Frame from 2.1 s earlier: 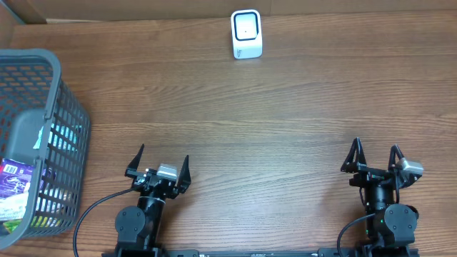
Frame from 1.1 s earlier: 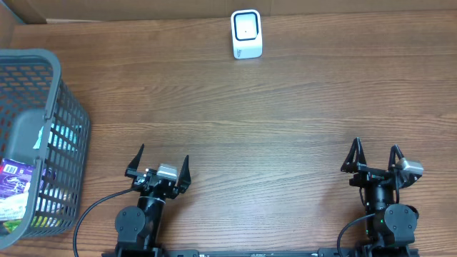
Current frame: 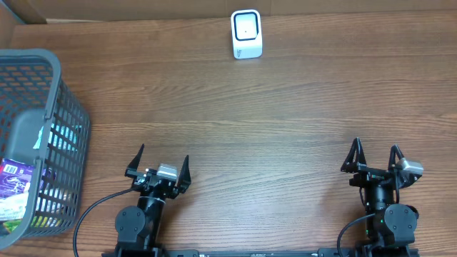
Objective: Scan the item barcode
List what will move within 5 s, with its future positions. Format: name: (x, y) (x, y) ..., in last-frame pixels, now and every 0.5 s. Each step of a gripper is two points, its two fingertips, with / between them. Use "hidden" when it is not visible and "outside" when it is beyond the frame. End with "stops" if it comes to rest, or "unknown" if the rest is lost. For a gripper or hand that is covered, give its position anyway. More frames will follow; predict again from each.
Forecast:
left gripper: (143, 144)/(188, 155) (143, 144)/(188, 155) (145, 144)/(190, 155) (149, 131)/(192, 144) (153, 104)/(190, 115) (177, 84)/(197, 86) (187, 90)/(205, 93) (87, 51)/(110, 64) (14, 34)/(47, 57) outside (3, 105)/(23, 109)
right gripper: (357, 137)/(395, 144) (357, 137)/(394, 144) (350, 139)/(388, 142) (343, 136)/(382, 133) (344, 122)/(386, 116) (330, 101)/(367, 99) (309, 92)/(338, 87) (309, 101)/(333, 95) (313, 107)/(334, 99) (313, 110)/(333, 102) (313, 111)/(333, 102)

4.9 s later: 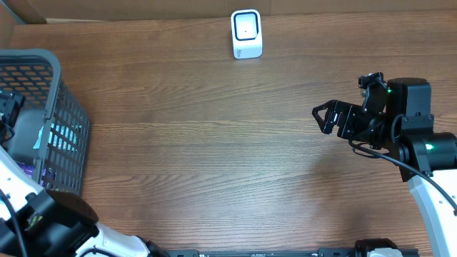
purple soft pack: (23, 181) (23, 181) (25, 174) (27, 167) (25, 149) (29, 132) (28, 129) stops
left gripper: (1, 90)/(21, 96) (6, 145)/(29, 145) (7, 163)/(29, 163) (7, 172)/(29, 174) (4, 156)/(23, 158) outside (0, 96)/(14, 101) (4, 127)/(22, 129) (10, 162)/(33, 164) (11, 175)/(33, 179) (12, 177)/(32, 180)
right gripper: (313, 111)/(333, 102) (313, 113)/(332, 103) (312, 114)/(332, 104) (312, 114)/(332, 105) (313, 114)/(332, 105) (313, 115)/(332, 105) (313, 117)/(332, 106) (314, 119)/(332, 108) stops

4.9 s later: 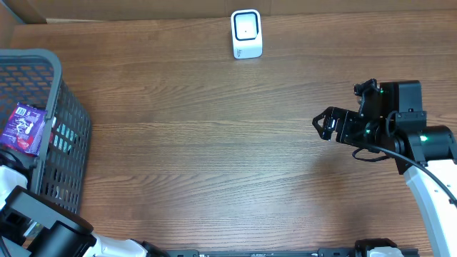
white tube with gold cap: hidden hidden hidden (26, 112) (143, 88) (233, 105) (262, 125) stops
left gripper: (11, 177)/(33, 180) (14, 177)/(30, 181) (10, 158)/(26, 170) outside (187, 71)/(193, 86) (231, 97)/(236, 110) (257, 109)/(266, 123) (233, 49)/(236, 69) (74, 43)/(93, 71) (13, 101)/(30, 111) (12, 129)/(30, 136)
right gripper: (313, 121)/(330, 108) (313, 121)/(330, 108) (313, 121)/(330, 107) (313, 115)/(330, 103) (312, 103)/(332, 94) (310, 97)/(332, 90) (310, 97)/(331, 89) (310, 97)/(331, 89) stops

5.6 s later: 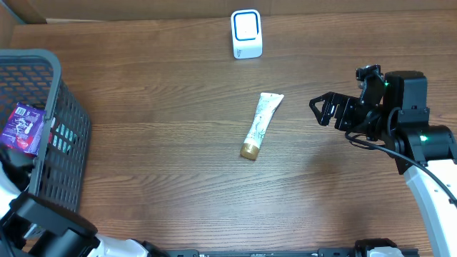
green snack packet: hidden hidden hidden hidden (58, 72) (155, 109) (232, 138) stops
left gripper: (10, 161)/(30, 167) (16, 200)/(31, 210) (19, 204)/(30, 213) (25, 125)/(37, 137) (50, 67)/(62, 82) (151, 97)/(155, 113) (230, 118)/(228, 136) (204, 81)/(203, 107) (160, 43)/(164, 77) (136, 43)/(144, 76) (115, 41)/(125, 72)

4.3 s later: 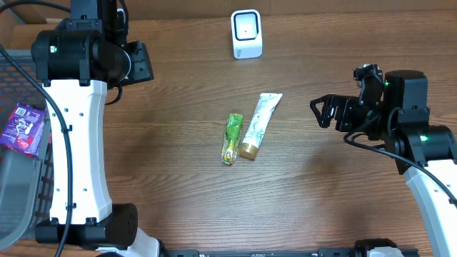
purple soft pack: (26, 130) (26, 130) (26, 130) (26, 130) (26, 130) (26, 130) (27, 129) (29, 130) (23, 120) (47, 66) (160, 100)
left gripper: (145, 44)/(152, 78) (123, 42)/(133, 73) (102, 40)/(114, 69) outside outside (5, 111)/(20, 117) (15, 121)/(35, 129) (19, 124)/(38, 131) (8, 120)/(20, 128) (27, 81)/(40, 91) (146, 95)/(149, 109)

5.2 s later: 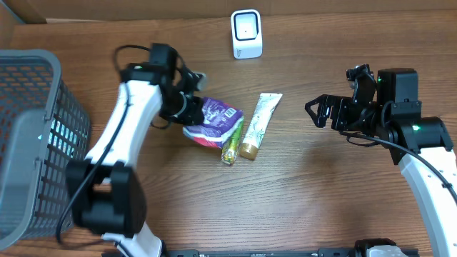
purple soft pack: (214, 123) (224, 129) stops
teal packet: (59, 138) (59, 138) (59, 138) (59, 138) (59, 138) (59, 138) (59, 138) (58, 135) (33, 116) (27, 74) (151, 79)
left gripper: (202, 106)/(199, 123) (214, 114)/(212, 132) (167, 44)/(170, 67) (69, 80)/(81, 96) (17, 108)/(33, 119) (33, 124)/(46, 133) (39, 128)/(49, 139) (40, 128)/(48, 135) (26, 111)/(34, 120) (26, 84)/(37, 94) (149, 76)/(152, 93)

